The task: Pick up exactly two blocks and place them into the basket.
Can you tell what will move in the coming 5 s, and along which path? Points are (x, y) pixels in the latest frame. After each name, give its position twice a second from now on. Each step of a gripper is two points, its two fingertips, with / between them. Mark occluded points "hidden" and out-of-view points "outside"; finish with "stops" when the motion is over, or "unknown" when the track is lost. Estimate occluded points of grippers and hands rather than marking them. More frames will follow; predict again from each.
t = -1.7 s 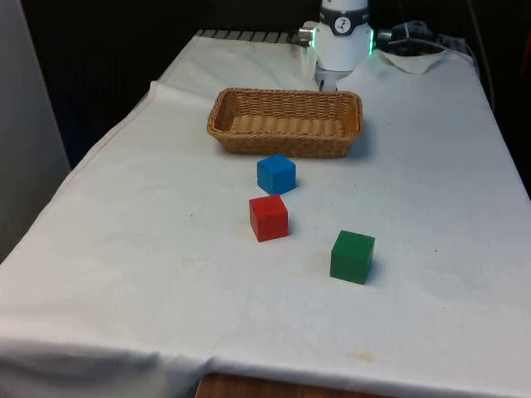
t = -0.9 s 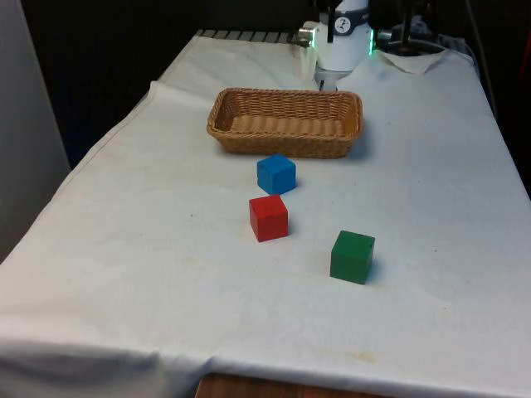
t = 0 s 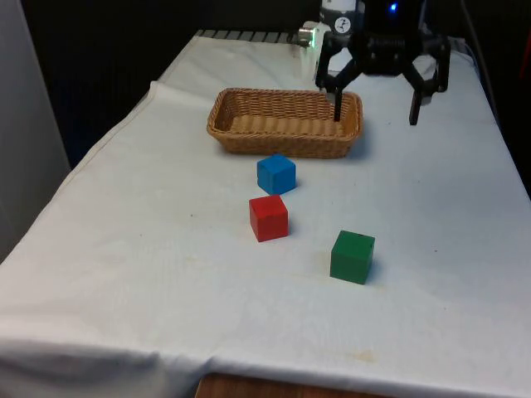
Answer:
green block: (353, 257) (353, 257) (353, 257) (353, 257) (354, 258) (355, 260) (354, 260) (354, 260) (359, 260) (362, 221) (365, 183)
black gripper: (337, 120)/(413, 124) (336, 158)/(411, 161) (336, 196)/(409, 198) (337, 224)/(409, 229) (341, 243)/(408, 251) (342, 240)/(411, 246) (336, 249)/(402, 251) (330, 263)/(388, 265) (338, 267)/(381, 269) (341, 229)/(384, 229) (344, 191)/(388, 190)

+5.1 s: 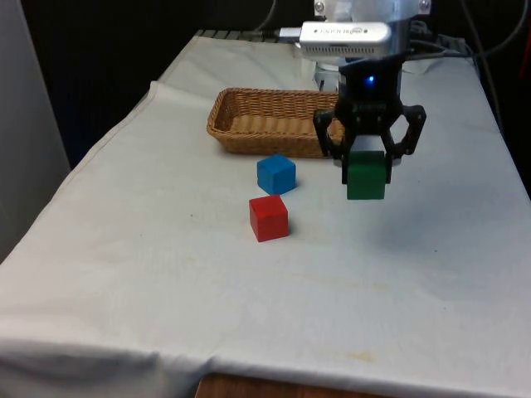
green block: (366, 175) (357, 161) (348, 147) (339, 133) (334, 114) (329, 96) (324, 77) (320, 91) (313, 108) (315, 119) (315, 119)
black gripper: (344, 183)/(388, 182) (336, 168)/(378, 167) (327, 152)/(368, 151) (319, 137)/(358, 136) (315, 119)/(352, 117) (311, 101)/(347, 98) (308, 83)/(341, 80) (304, 97)/(336, 94) (298, 112)/(328, 112) (287, 109)/(335, 109) (285, 101)/(335, 102)

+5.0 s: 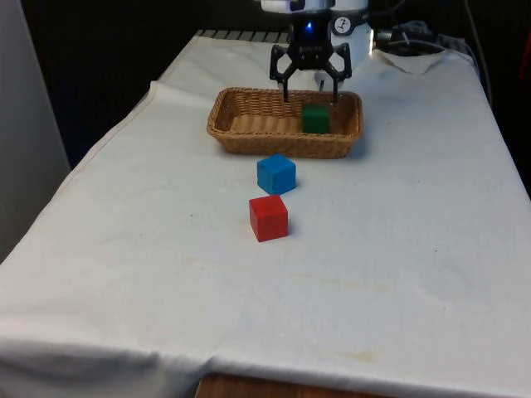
black gripper: (285, 101)/(335, 102) (279, 105)/(331, 107) (272, 109)/(326, 112) (259, 129)/(314, 132) (244, 155)/(298, 159) (239, 167)/(291, 165) (236, 158)/(291, 160) (242, 166)/(297, 166) (254, 176)/(307, 172) (263, 183)/(305, 179) (266, 180)/(303, 175)

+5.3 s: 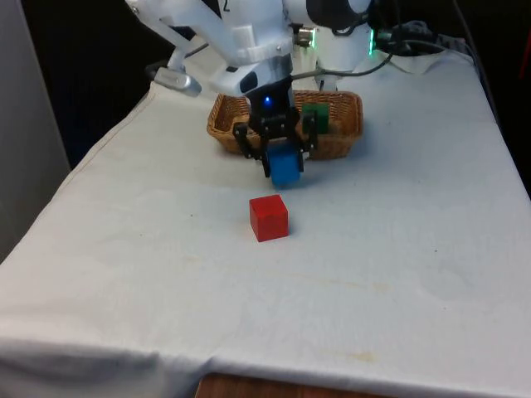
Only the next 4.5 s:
blue block: (283, 164) (285, 142) (279, 107) (270, 80) (261, 82) (261, 97) (265, 116) stops
black gripper: (267, 176)/(302, 171) (267, 139)/(300, 133) (262, 106)/(294, 98) (253, 77)/(285, 70) (245, 79)/(275, 73) (240, 92)/(274, 86) (236, 106)/(278, 99) (237, 104)/(286, 97) (250, 92)/(301, 84) (261, 82)/(314, 73)

